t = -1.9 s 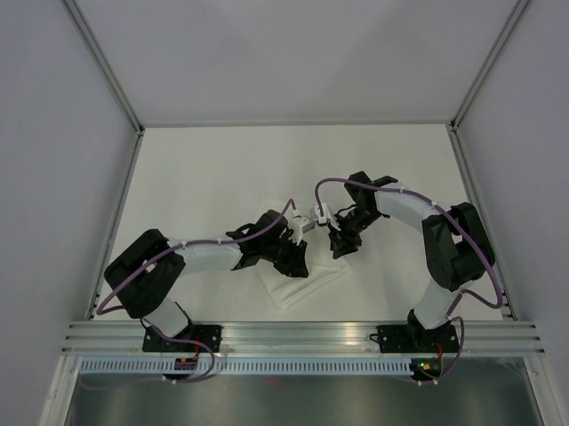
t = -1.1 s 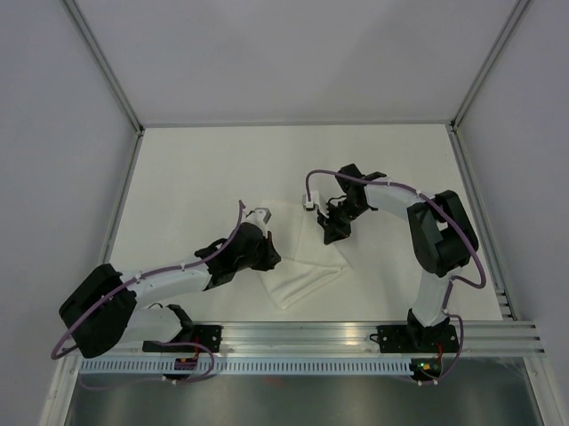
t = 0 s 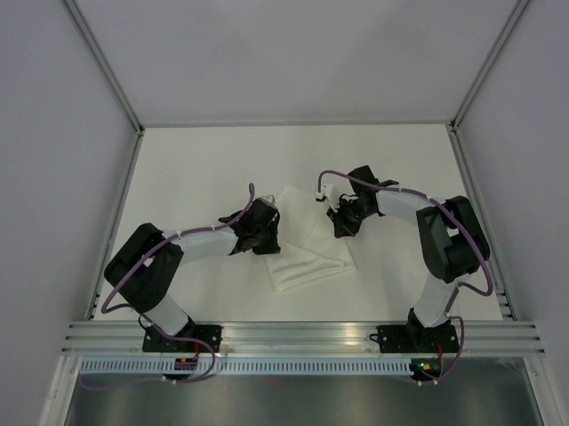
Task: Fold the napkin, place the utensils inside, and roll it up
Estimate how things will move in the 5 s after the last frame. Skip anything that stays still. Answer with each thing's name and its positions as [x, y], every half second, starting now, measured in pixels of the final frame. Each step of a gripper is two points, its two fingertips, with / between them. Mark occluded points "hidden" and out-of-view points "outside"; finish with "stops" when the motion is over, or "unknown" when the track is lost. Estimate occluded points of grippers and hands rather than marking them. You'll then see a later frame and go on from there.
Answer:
robot's left gripper: [279, 250]/[279, 250] [282, 245]/[282, 245] [289, 230]/[292, 230] [300, 253]/[302, 253] [304, 255]/[306, 255] stops
robot's right gripper: [336, 235]/[336, 235] [339, 231]/[342, 225] [345, 260]/[342, 246] [331, 283]/[326, 268] [326, 277]/[323, 264] [328, 280]/[325, 267] [326, 280]/[324, 268] [323, 284]/[320, 270] [322, 280]/[319, 267] [323, 276]/[320, 264] [323, 275]/[321, 264]

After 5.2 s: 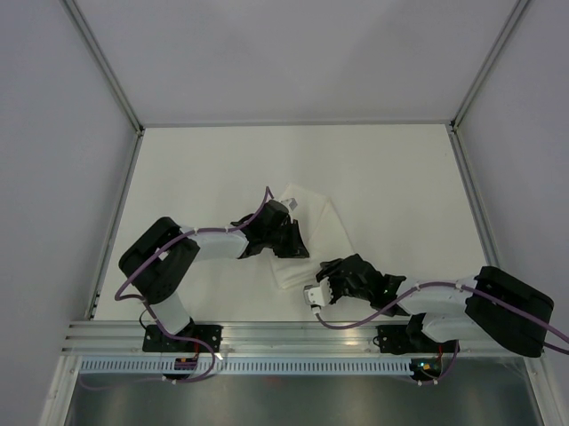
white cloth napkin: [309, 240] [308, 238] [302, 239] [300, 238] [303, 239] [303, 239] [303, 239] [303, 238] [300, 236] [300, 233] [302, 231]
robot's left gripper: [306, 255]/[308, 255] [306, 252]/[308, 251] [284, 223]/[285, 223] [254, 212]/[256, 212] [300, 245]/[309, 254] [308, 256]/[316, 269] [304, 259]/[312, 272] [307, 262]/[310, 266] [308, 262]/[310, 266] [307, 259]/[309, 262] [309, 256]/[310, 258]
robot's right gripper: [322, 274]/[320, 264] [316, 270]/[316, 270] [310, 274]/[310, 274] [311, 263]/[311, 263] [313, 267]/[313, 267] [313, 267]/[313, 267] [313, 268]/[313, 268] [313, 267]/[313, 267] [314, 268]/[314, 267] [316, 230]/[317, 225] [342, 218]/[344, 210]

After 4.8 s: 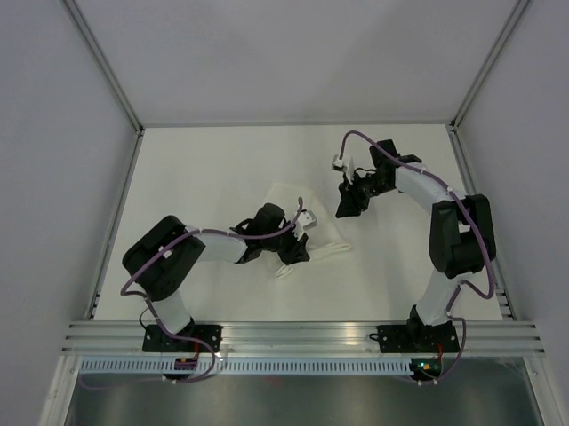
white cloth napkin: [301, 230] [303, 235] [305, 238] [305, 238] [305, 238] [305, 238] [305, 238] [304, 239] [296, 237] [288, 236] [290, 237]
robot's left gripper: [307, 255]/[309, 258] [311, 261]/[311, 262] [308, 265]/[308, 265] [307, 264]/[307, 264] [307, 264]/[307, 264] [307, 264]/[307, 264] [307, 263]/[307, 263] [305, 264]/[305, 264] [301, 252]/[302, 253] [283, 216]/[286, 217] [253, 180]/[260, 181]
robot's right gripper: [336, 215]/[338, 209] [336, 237]/[337, 228] [326, 265]/[324, 257] [320, 277]/[317, 266] [321, 270]/[320, 259] [315, 273]/[314, 262] [311, 266]/[311, 265] [309, 268]/[309, 268] [303, 268]/[303, 267] [302, 264]/[302, 264] [302, 254]/[301, 253]

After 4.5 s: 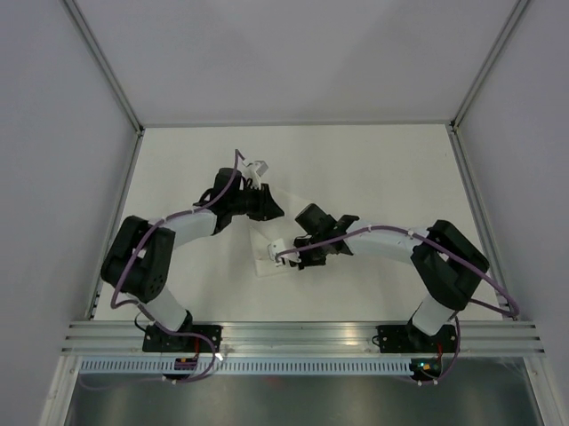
white cloth napkin: [288, 236] [291, 237] [293, 237] [295, 238] [296, 237] [297, 236] [298, 236] [298, 236] [298, 238] [297, 242] [297, 244]
robot's left gripper: [281, 212]/[284, 213] [255, 181]/[262, 183] [298, 223]/[306, 230] [299, 248]/[307, 260] [305, 250]/[311, 261] [300, 253]/[305, 264] [301, 256]/[304, 263] [306, 259]/[306, 259] [312, 255]/[312, 255] [309, 260]/[309, 260] [307, 266]/[307, 266]
robot's right gripper: [302, 263]/[302, 263] [302, 253]/[302, 253] [307, 259]/[307, 259] [306, 260]/[306, 260] [306, 260]/[306, 260] [306, 260]/[306, 260] [306, 260]/[306, 260] [308, 257]/[309, 255] [347, 207]/[349, 203] [339, 236]/[340, 223] [324, 273]/[321, 259]

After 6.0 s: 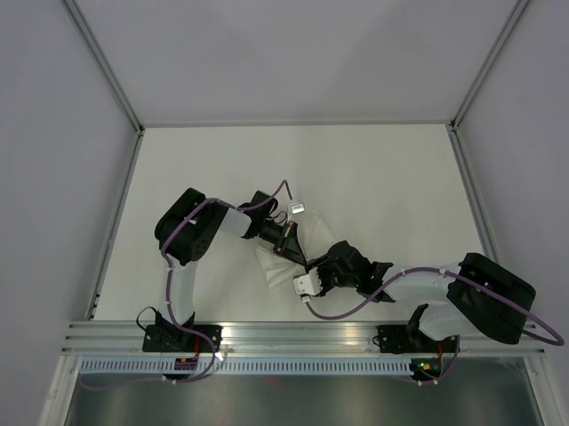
white cloth napkin: [296, 245] [296, 246] [296, 246] [296, 246] [297, 246] [301, 248] [318, 259] [326, 265] stops
robot's left gripper: [306, 265]/[306, 265] [306, 267]/[306, 267] [306, 268]/[306, 268] [304, 267]/[304, 267] [293, 236]/[295, 236] [235, 198]/[241, 198] [283, 214]/[291, 218] [296, 233]/[312, 246] [316, 265]/[325, 280] [320, 275]/[326, 290] [324, 282]/[325, 286]
robot's right gripper: [312, 272]/[309, 261] [314, 267]/[311, 254] [313, 270]/[310, 258] [309, 265]/[308, 263] [313, 262]/[312, 260] [316, 264]/[315, 262] [327, 278]/[327, 277] [331, 283]/[331, 283] stops

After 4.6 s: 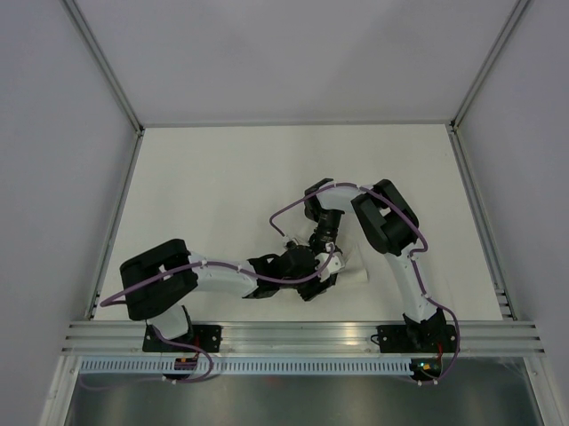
white cloth napkin: [326, 267] [327, 267] [330, 267] [333, 266] [337, 268] [337, 268] [337, 268] [336, 268] [325, 263] [318, 246] [315, 238]
robot's left gripper: [321, 276]/[326, 290] [325, 282]/[327, 285] [329, 283]/[330, 286] [333, 283]/[334, 285] [337, 285]/[338, 286] [336, 285]/[338, 286] [336, 286]/[338, 286] [336, 286]/[337, 286] [321, 268]/[326, 267] [275, 193]/[282, 193] [284, 206]/[296, 214]
robot's right gripper: [331, 283]/[330, 283] [332, 283]/[331, 280] [336, 221]/[340, 214] [364, 225]/[370, 211] [358, 279]/[358, 261] [352, 290]/[349, 273] [348, 294]/[345, 278] [342, 289]/[341, 281] [335, 283]/[334, 277] [325, 261]/[325, 257] [320, 254]/[320, 252]

